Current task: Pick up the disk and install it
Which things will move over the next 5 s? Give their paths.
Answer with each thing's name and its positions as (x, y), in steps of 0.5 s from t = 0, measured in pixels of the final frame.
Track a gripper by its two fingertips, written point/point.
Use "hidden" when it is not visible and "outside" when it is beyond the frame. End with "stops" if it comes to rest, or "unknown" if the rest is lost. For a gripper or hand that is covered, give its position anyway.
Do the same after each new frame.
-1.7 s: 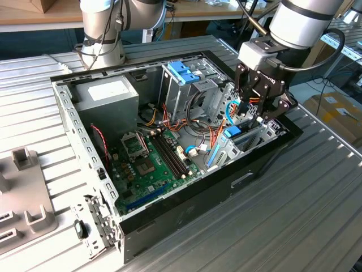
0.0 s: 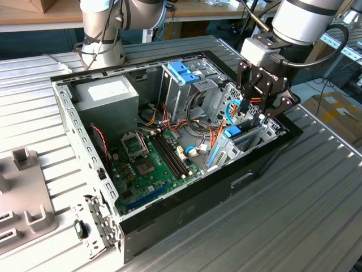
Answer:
gripper: (243, 110)/(255, 122) (243, 109)/(255, 121) (242, 107)/(255, 119) (242, 105)/(254, 117) (243, 104)/(255, 115) (245, 103)/(257, 114) (244, 105)/(256, 116) (244, 105)/(256, 116) (246, 108)/(253, 115) (249, 110)/(250, 112) (248, 111)/(250, 113)

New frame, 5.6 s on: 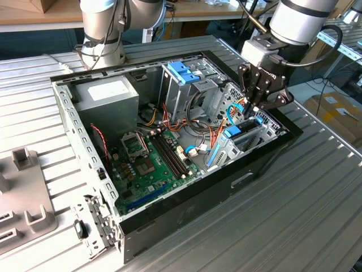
gripper: (248, 112)/(250, 114) (248, 114)/(249, 115) (247, 116)/(249, 117) (246, 117)/(248, 119) stops

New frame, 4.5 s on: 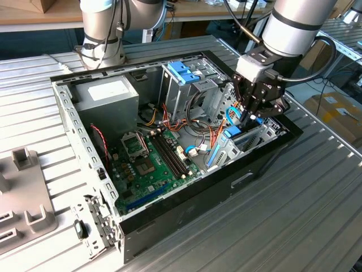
gripper: (245, 120)/(247, 121) (245, 120)/(247, 121) (243, 119)/(248, 123) (243, 117)/(250, 122) (246, 112)/(253, 117) (246, 111)/(253, 117) stops

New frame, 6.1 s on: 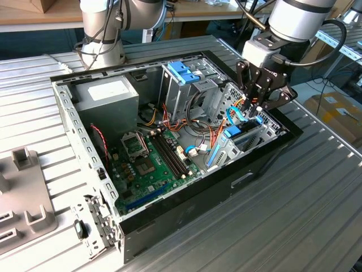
gripper: (247, 108)/(253, 114) (247, 108)/(254, 113) (247, 107)/(254, 113) (247, 107)/(254, 113) (247, 107)/(254, 112) (249, 106)/(256, 111) (251, 105)/(258, 110) stops

